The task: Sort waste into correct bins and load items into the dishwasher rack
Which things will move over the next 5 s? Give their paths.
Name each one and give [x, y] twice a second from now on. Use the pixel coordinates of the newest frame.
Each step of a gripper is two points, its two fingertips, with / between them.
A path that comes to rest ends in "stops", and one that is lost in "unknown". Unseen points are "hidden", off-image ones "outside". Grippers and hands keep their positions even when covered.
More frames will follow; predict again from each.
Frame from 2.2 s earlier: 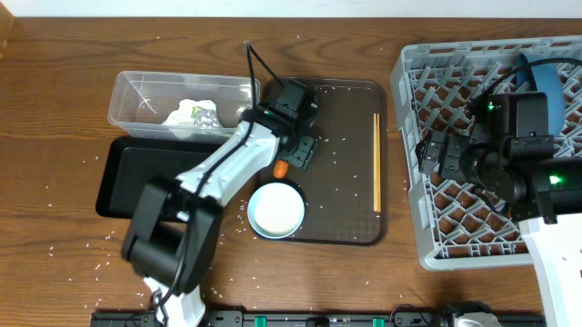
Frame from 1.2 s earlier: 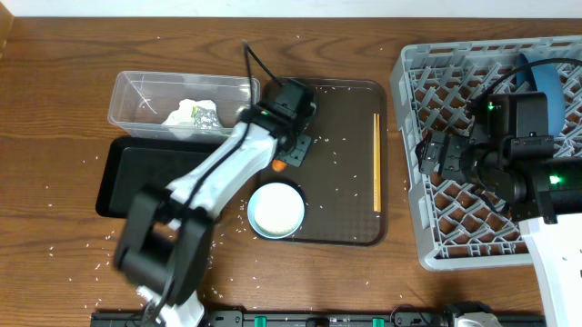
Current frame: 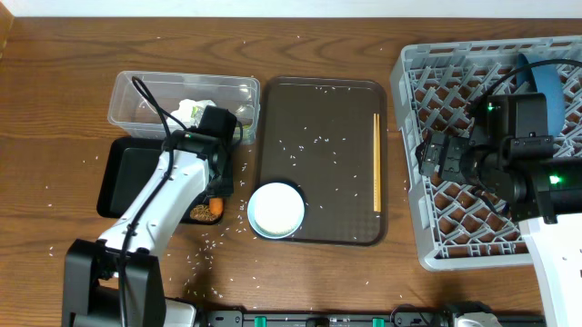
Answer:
light blue bowl: [276, 210] [276, 210] [276, 210] [276, 205] [276, 195] [279, 189] [285, 184] [285, 183] hidden hidden [184, 179]
white rice: [276, 210] [276, 210] [276, 210] [276, 205] [276, 199] hidden hidden hidden hidden hidden [182, 203]
robot's left gripper: [191, 191]/[214, 190] [242, 180]/[267, 185] [295, 199]/[313, 204] [301, 204]/[303, 204] [298, 199]/[299, 199] [301, 193]/[302, 194] [302, 190]/[315, 193] [305, 189]/[306, 189] [279, 176]/[280, 176] [198, 164]/[199, 164] [191, 173]/[191, 173]

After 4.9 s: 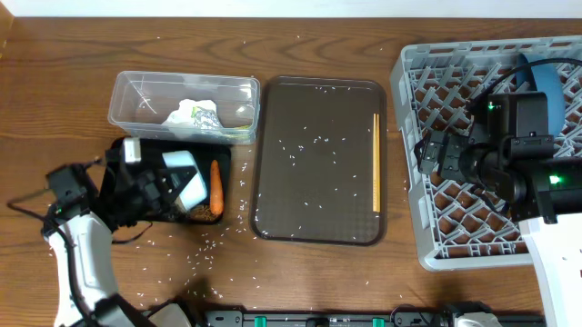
light blue bowl: [185, 180] [179, 176] [177, 174] [178, 178] [175, 175] [173, 174] [172, 172] [199, 160] [263, 127] [346, 94] [426, 87]
white rice: [183, 203] [178, 203] [176, 202] [176, 202] [173, 199] stops
robot's left gripper: [194, 171]/[194, 171] [188, 173]/[188, 173] [187, 171]/[187, 171] [187, 174]/[188, 174] [184, 170]/[184, 170] [182, 169]/[182, 169] [182, 166]/[182, 166] [185, 163]/[185, 163] [259, 121]/[259, 122] [363, 92]/[363, 92] [444, 91]/[444, 92]
robot's right gripper: [419, 148]/[470, 158] [419, 148]/[470, 158] [419, 148]/[470, 158] [419, 148]/[470, 158] [419, 147]/[470, 157] [419, 147]/[470, 156] [419, 146]/[470, 155] [419, 145]/[470, 154] [461, 133]/[511, 153] [511, 141]/[555, 178] [508, 145]/[551, 181]

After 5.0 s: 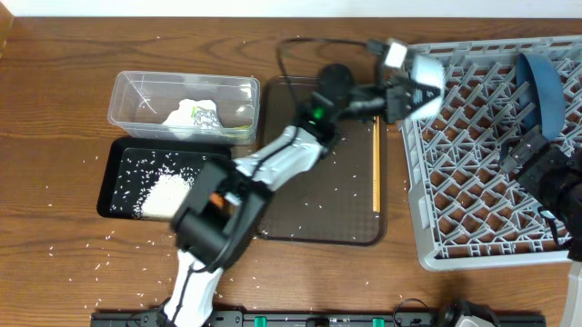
light blue bowl: [426, 87] [437, 123] [426, 125] [421, 124] stops
wooden chopstick: [375, 163] [375, 163] [375, 163] [375, 163] [375, 163] [375, 163] [375, 163] [375, 162] [375, 162] [375, 162] [353, 160]
robot's left gripper: [444, 91]/[444, 92] [449, 113]/[455, 113] [418, 108]/[430, 104] [391, 93]/[409, 87] [316, 58]/[343, 49] [180, 120]/[226, 105] [143, 150]/[195, 133] stops
robot's right gripper: [508, 145]/[551, 181] [506, 149]/[548, 186] [505, 151]/[547, 188] [502, 151]/[546, 186] [444, 151]/[487, 157] [365, 163]/[403, 160] [355, 174]/[372, 175] [355, 178]/[369, 178] [354, 175]/[371, 174] [357, 176]/[373, 176] [341, 176]/[362, 174]

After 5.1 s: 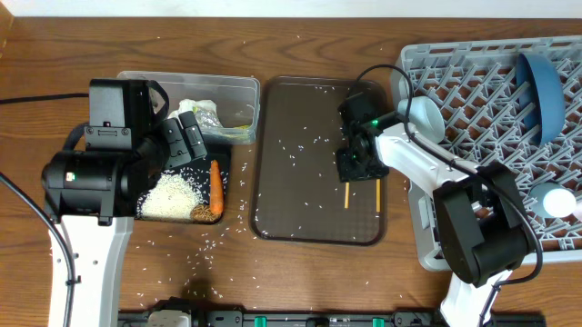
wooden chopstick: [348, 160] [351, 163] [411, 109] [492, 112] [479, 123] hidden [468, 124] stops
wooden chopstick: [378, 163] [378, 163] [378, 163] [378, 163] [378, 163] [378, 163] [378, 163] [378, 163] [363, 145] [402, 116] [479, 98]
robot's right gripper: [343, 176]/[360, 174] [353, 177]/[353, 177] [423, 134]/[423, 134] [496, 135]/[496, 135] [467, 140]/[497, 136] [352, 142]/[385, 117] [342, 170]/[364, 168] [359, 175]/[380, 177] [365, 175]/[365, 175] [388, 124]/[388, 124] [496, 122]/[496, 122]

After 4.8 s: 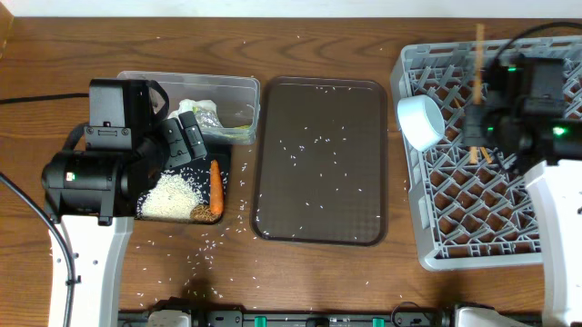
wooden chopstick: [476, 94] [484, 104] [471, 114] [458, 124] stops
robot's left gripper: [141, 150]/[193, 133] [141, 150]/[193, 133] [141, 150]/[193, 133] [141, 150]/[193, 133] [141, 150]/[193, 133] [141, 150]/[193, 133] [141, 150]/[193, 133] [141, 150]/[193, 133] [140, 151]/[192, 133] [121, 134]/[178, 121] [139, 183]/[191, 177]
robot's right gripper: [480, 120]/[480, 120] [485, 125]/[487, 125] [435, 123]/[479, 114] [398, 191]/[445, 152] [433, 203]/[495, 174] [405, 210]/[455, 190] [396, 200]/[444, 180] stops

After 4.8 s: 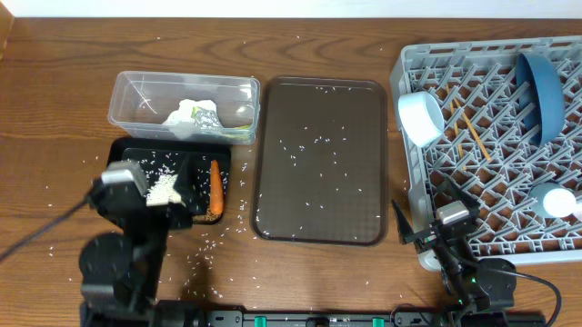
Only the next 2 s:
robot's left gripper: [136, 167]/[189, 159] [146, 190]/[196, 185] [164, 189]/[209, 184] stops

